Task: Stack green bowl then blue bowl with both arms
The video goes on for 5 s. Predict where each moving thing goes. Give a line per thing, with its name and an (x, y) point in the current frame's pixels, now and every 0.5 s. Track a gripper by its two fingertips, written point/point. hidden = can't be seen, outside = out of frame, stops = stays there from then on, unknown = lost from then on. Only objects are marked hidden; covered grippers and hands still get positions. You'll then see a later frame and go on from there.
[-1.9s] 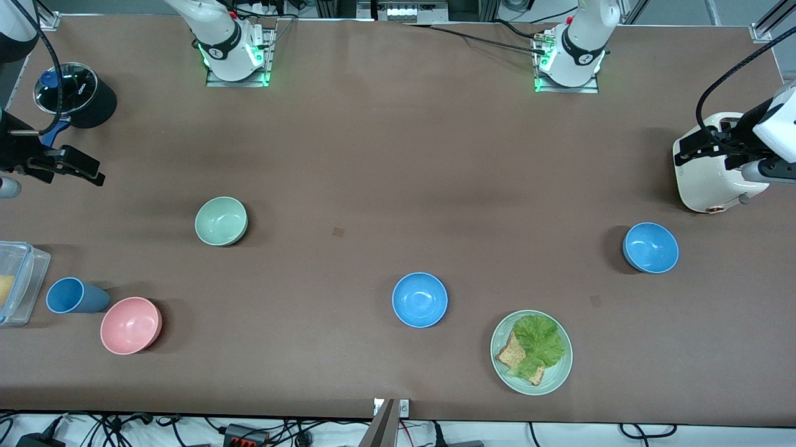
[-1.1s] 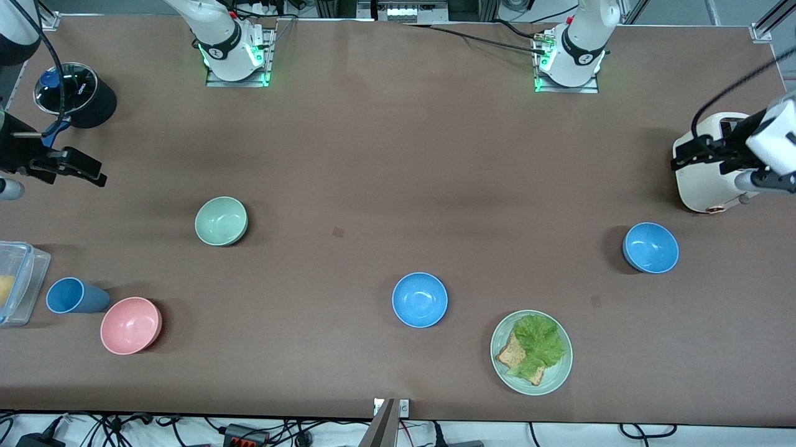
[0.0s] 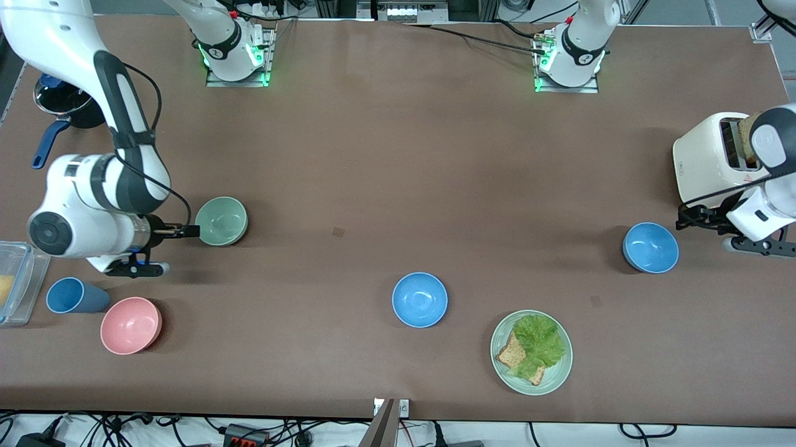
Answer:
green bowl: (221, 221) (222, 221) (224, 221) (275, 224) (348, 210) (398, 201) (409, 201) stops
blue bowl: (650, 248) (650, 248) (650, 248) (650, 248) (650, 248) (641, 238) (613, 215) (577, 187) (532, 175) (476, 182) (420, 189)
robot's left gripper: (679, 228)/(717, 232) (671, 241)/(707, 245) (664, 247)/(698, 250) (662, 250)/(689, 252) (663, 249)/(680, 251) (665, 245)/(667, 245) (651, 226)/(653, 227) (623, 199)/(625, 200) (544, 178)/(545, 178) (471, 185)/(473, 185) (429, 191)/(430, 191)
robot's right gripper: (162, 230)/(196, 230) (179, 226)/(205, 227) (197, 225)/(204, 225) (236, 228)/(238, 228) (323, 209)/(324, 209) (379, 202)/(381, 201) (374, 206)/(386, 206) (287, 220)/(326, 225) (177, 234)/(216, 244) (77, 233)/(120, 239) (32, 204)/(80, 208)

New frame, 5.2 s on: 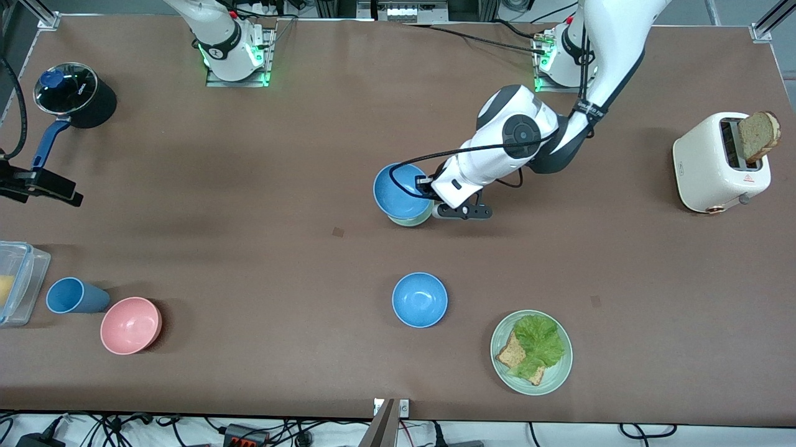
robot's left gripper: (423, 194)/(425, 194) (426, 199)/(428, 199) (430, 198)/(431, 199) (431, 200)/(432, 201) (429, 203)/(434, 204) (434, 210)/(443, 213) (459, 215)/(470, 217) (506, 218)/(530, 225) (535, 206)/(573, 220) (572, 203)/(610, 213) (630, 196)/(673, 198)
robot's right gripper: (30, 197)/(79, 200) (50, 181)/(96, 184) (53, 174)/(99, 177) (51, 177)/(98, 179) (45, 177)/(92, 180) (41, 177)/(89, 180) (52, 179)/(100, 180) (51, 178)/(99, 179) (50, 175)/(98, 177) (53, 169)/(100, 171) (55, 169)/(102, 171)

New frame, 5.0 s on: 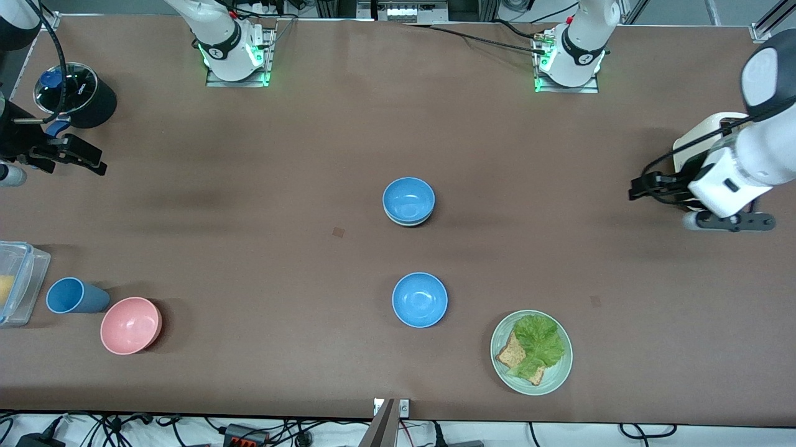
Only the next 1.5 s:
robot's left gripper: (631, 196)/(674, 198) (648, 187)/(693, 187) stops

